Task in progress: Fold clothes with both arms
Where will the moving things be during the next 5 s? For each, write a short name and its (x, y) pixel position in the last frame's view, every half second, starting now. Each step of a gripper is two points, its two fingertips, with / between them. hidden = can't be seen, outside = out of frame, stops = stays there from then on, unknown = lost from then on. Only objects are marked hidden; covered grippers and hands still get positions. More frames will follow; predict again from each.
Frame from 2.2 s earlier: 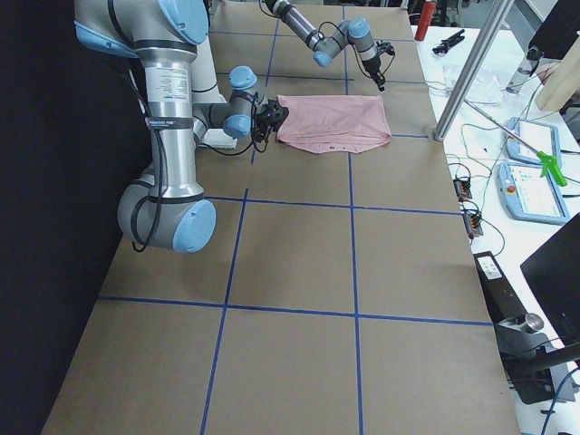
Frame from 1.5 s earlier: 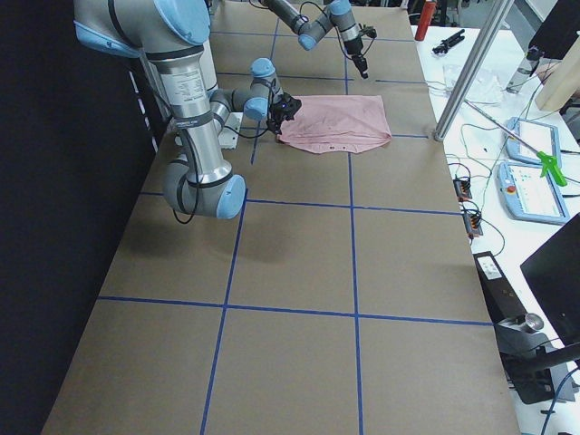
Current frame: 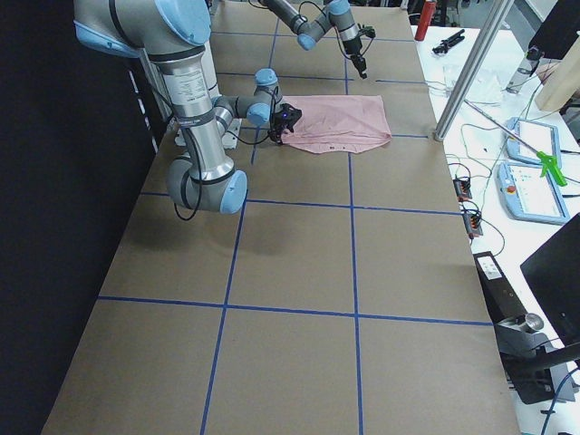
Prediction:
pink cloth garment: (333, 123) (333, 123) (334, 123) (333, 124) (328, 126) (325, 128) (324, 129) stops
robot's left gripper: (363, 78)/(365, 80) (363, 78)/(365, 80) (363, 78)/(365, 79) (360, 77)/(363, 78) (330, 78)/(334, 78) (286, 90)/(291, 92) (265, 97)/(272, 101) (260, 99)/(266, 103) (261, 100)/(266, 104) (265, 103)/(265, 103) (265, 99)/(265, 99)
robot's right gripper: (292, 133)/(282, 144) (291, 135)/(282, 145) (288, 139)/(286, 141) (288, 137)/(287, 137) (280, 134)/(280, 135) (271, 134)/(271, 134) stops

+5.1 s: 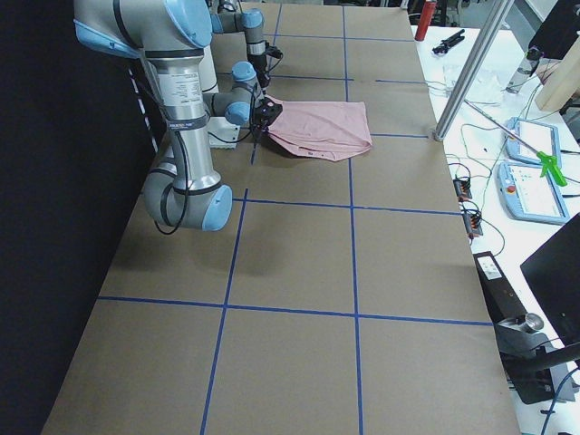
pink cloth garment: (320, 130) (306, 130) (311, 132) (318, 134) (322, 135) (325, 135) stops
robot's left gripper: (264, 98)/(264, 98) (260, 79)/(260, 79) (293, 80)/(294, 80) (325, 85)/(325, 85) (329, 87)/(329, 87) (358, 92)/(361, 94) (372, 82)/(375, 85) (370, 44)/(370, 48) outside outside outside
robot's right gripper: (268, 133)/(268, 133) (257, 124)/(256, 125) (292, 120)/(291, 120) (325, 123)/(325, 124) (332, 128)/(332, 128) (362, 147)/(360, 150) (391, 155)/(384, 171) (409, 195)/(407, 216) (409, 250)/(415, 279) (368, 273)/(373, 306) (352, 262)/(357, 293)

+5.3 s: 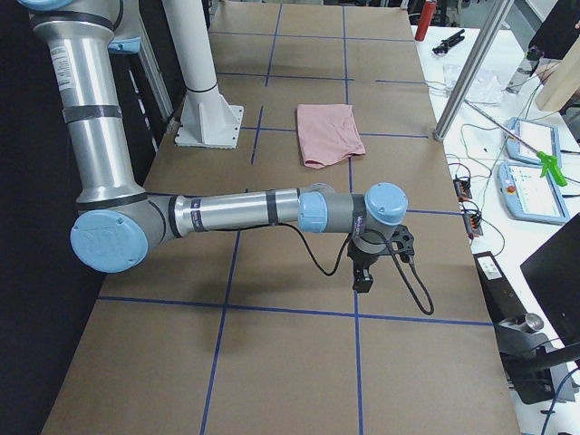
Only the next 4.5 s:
robot's right gripper: (351, 257)/(356, 287) (348, 257)/(354, 288) (348, 258)/(353, 288) (348, 258)/(353, 289) (347, 259)/(352, 289) (344, 261)/(349, 291) (342, 257)/(346, 288) (338, 259)/(344, 289) stops

